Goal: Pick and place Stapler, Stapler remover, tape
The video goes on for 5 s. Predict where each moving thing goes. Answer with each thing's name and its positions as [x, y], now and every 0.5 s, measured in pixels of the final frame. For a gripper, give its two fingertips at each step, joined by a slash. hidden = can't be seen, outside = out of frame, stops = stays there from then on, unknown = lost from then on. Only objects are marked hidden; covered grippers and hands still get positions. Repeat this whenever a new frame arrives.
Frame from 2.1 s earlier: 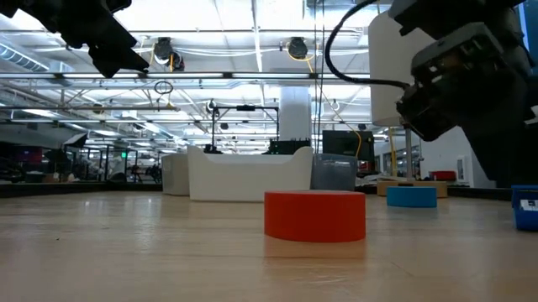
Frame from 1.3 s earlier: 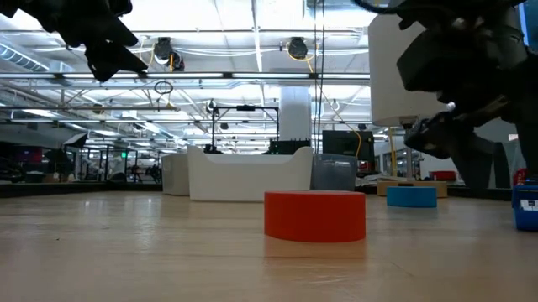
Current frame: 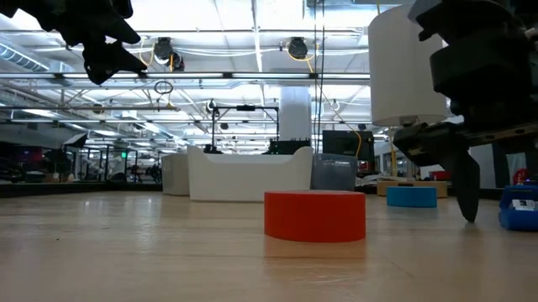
blue stapler: [521, 207] [506, 207] hidden hidden hidden hidden hidden hidden hidden hidden hidden
robot's left gripper: [147, 67]/[141, 42] [147, 68]/[142, 42] [148, 66]/[143, 41] outside outside outside outside outside outside outside [316, 15]/outside
robot's right gripper: outside/[470, 232] outside/[480, 250] [517, 235]/[498, 236] [391, 76]/[384, 86] outside outside outside outside outside outside outside/[291, 2]

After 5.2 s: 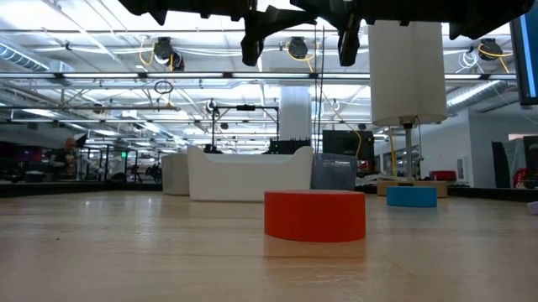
blue stapler: hidden hidden hidden [330, 0] [331, 1] [336, 10] [341, 19] [339, 17] [336, 12] [336, 9] [333, 5]
robot's left gripper: [316, 13]/outside [316, 11]/outside outside [314, 0]/outside outside [301, 17]/outside outside [307, 2]/outside [326, 11]/outside [330, 9]/outside [332, 2]/outside
robot's right gripper: outside/[291, 3] outside/[291, 1] outside/[291, 1] [291, 3]/[290, 13] [291, 2]/[290, 12] outside/[295, 8] [322, 27]/[320, 40] [322, 23]/[320, 37] [321, 17]/[319, 31] [320, 14]/[318, 28] [318, 5]/[316, 19]

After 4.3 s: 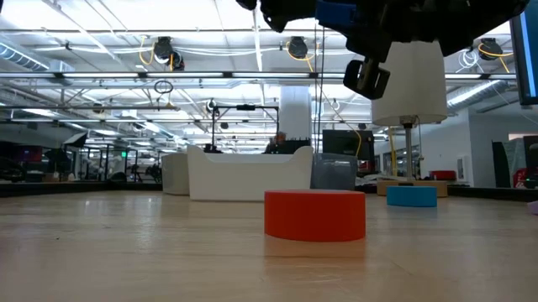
blue stapler: [337, 11] [334, 7] [333, 4] [334, 4] [335, 4] [334, 3] [333, 3] hidden hidden hidden [237, 106]
robot's left gripper: [332, 5]/outside [331, 4]/outside outside outside outside outside outside outside outside [334, 4]/[330, 3] [271, 95]/[267, 97]
robot's right gripper: [321, 17]/[319, 31] [318, 5]/[316, 19] [317, 7]/[315, 20] [317, 9]/[315, 22] [315, 8]/[313, 22] [312, 7]/[310, 20] [311, 9]/[309, 22] [305, 1]/[303, 14] [308, 6]/[306, 19] [307, 13]/[305, 33] [316, 26]/[315, 64]

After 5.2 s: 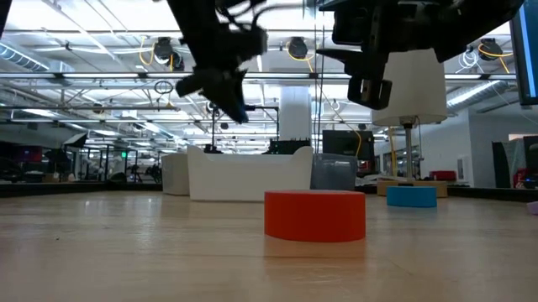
robot's left gripper: [246, 118]/[243, 121] [228, 139]/[230, 140] [239, 158]/[241, 158] [238, 169]/[240, 170] [236, 165]/[243, 167] [211, 71]/[217, 64] [129, 24]/outside [55, 54]/[69, 40] outside outside outside

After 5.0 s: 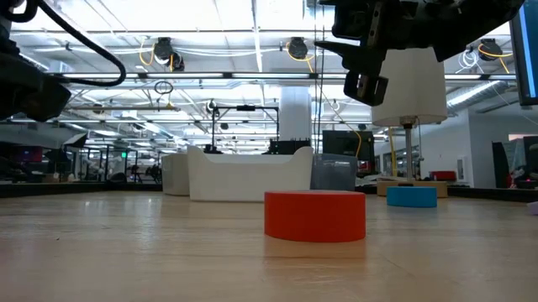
gray staple remover: hidden hidden hidden hidden hidden hidden [244, 60] [246, 115] [247, 159] hidden hidden
robot's left gripper: outside outside outside outside [167, 34]/[168, 31] [216, 39]/[217, 37] [255, 55]/[256, 53] [260, 102]/[261, 102] [252, 165]/[253, 165] [251, 171]/[254, 171] [249, 148]/[257, 146]
robot's right gripper: [317, 19]/[313, 54] [316, 19]/[313, 54] [316, 19]/[313, 54] [316, 19]/[313, 54] [316, 19]/[313, 54] [316, 20]/[312, 54] [307, 8]/[304, 42] outside/[311, 31] outside/[312, 30] outside/[312, 30] outside/[315, 28]

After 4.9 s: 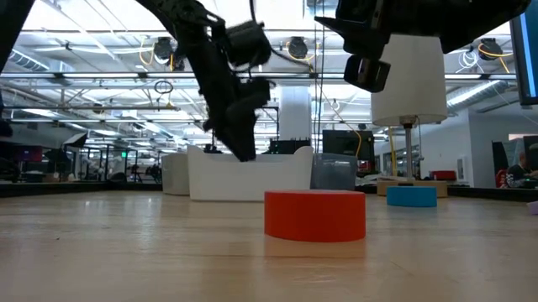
red tape roll: hidden hidden hidden hidden hidden hidden [81, 34] hidden hidden hidden [297, 1]
robot's left gripper: [248, 162]/[255, 162] [233, 69]/[233, 53] [97, 78]/[52, 57] [20, 169]/outside outside outside [195, 21]/[193, 15] outside outside outside [296, 2]/outside
robot's right gripper: outside/[313, 29] outside/[321, 23] outside/[323, 30] outside/[329, 26] outside/[330, 27] outside/[330, 28] outside outside outside outside outside/[297, 0]

